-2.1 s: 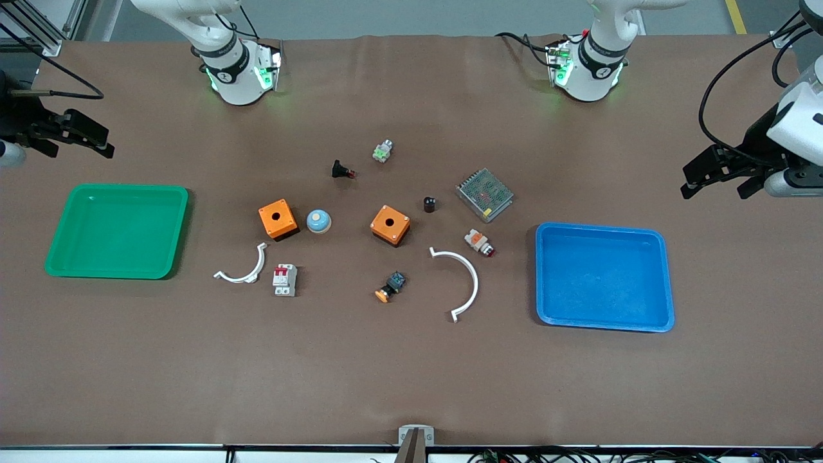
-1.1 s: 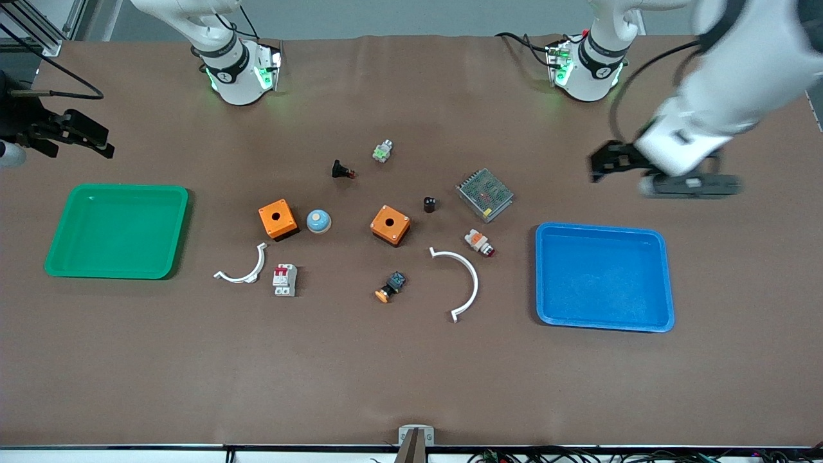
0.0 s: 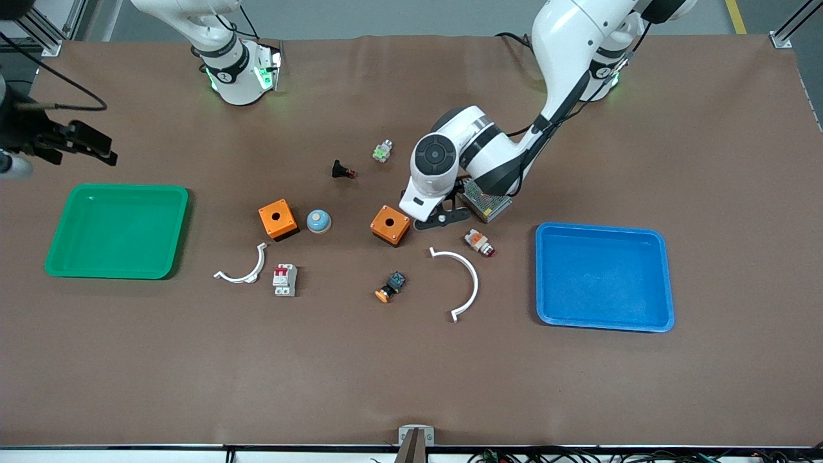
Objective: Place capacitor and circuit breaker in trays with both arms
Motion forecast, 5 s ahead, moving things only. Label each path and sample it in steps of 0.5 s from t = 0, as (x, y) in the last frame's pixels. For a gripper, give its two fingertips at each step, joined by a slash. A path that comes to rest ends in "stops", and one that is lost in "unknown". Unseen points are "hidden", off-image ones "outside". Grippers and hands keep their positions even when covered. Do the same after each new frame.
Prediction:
small black cylindrical capacitor: hidden hidden hidden hidden hidden hidden (566, 234) (591, 247) (604, 264) (602, 273) (604, 273)
white circuit breaker with red switches: (284, 279) (284, 279) (284, 279) (284, 279) (284, 279) (284, 279) (284, 279) (242, 284) (169, 271) (119, 248) (110, 232)
robot's left gripper: (414, 203)/(448, 195) (409, 202)/(441, 194) (411, 206)/(443, 199) (419, 206)/(437, 201) (423, 205)/(434, 202) (434, 212)/(446, 209) (532, 227)/(547, 224) (604, 247)/(619, 245) (604, 271)/(617, 270) stops
robot's right gripper: (63, 161)/(114, 161) (101, 211)/(147, 212) (184, 231)/(225, 235) (248, 257)/(284, 259) (265, 269)/(299, 271) (273, 275)/(304, 276) (277, 278)/(292, 278) (251, 282)/(266, 284) (147, 268)/(162, 269) (111, 243)/(125, 243) (101, 230)/(115, 230)

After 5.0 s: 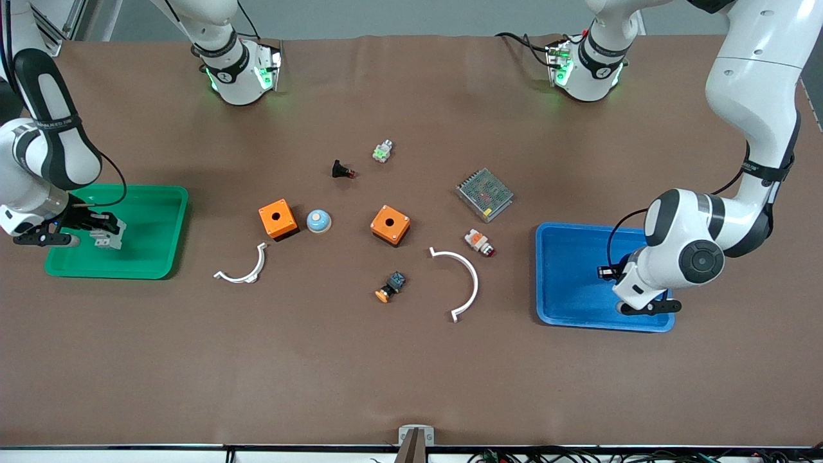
robot's left gripper: (606, 274)/(619, 273) (604, 274)/(617, 273) (602, 274)/(618, 273) (623, 264)/(661, 263) (686, 220)/(730, 218) (718, 195)/(767, 192) (738, 192)/(793, 190) (725, 193)/(779, 192) (727, 193)/(782, 191) (727, 193)/(782, 191) (704, 192)/(758, 191)
robot's right gripper: (101, 231)/(115, 231) (109, 222)/(122, 223) (112, 222)/(128, 223) (92, 224)/(125, 223) (89, 234)/(129, 233) (106, 218)/(151, 216) (77, 196)/(126, 193) (69, 202)/(120, 200) (70, 181)/(121, 178) (56, 150)/(109, 147) (45, 130)/(98, 127)

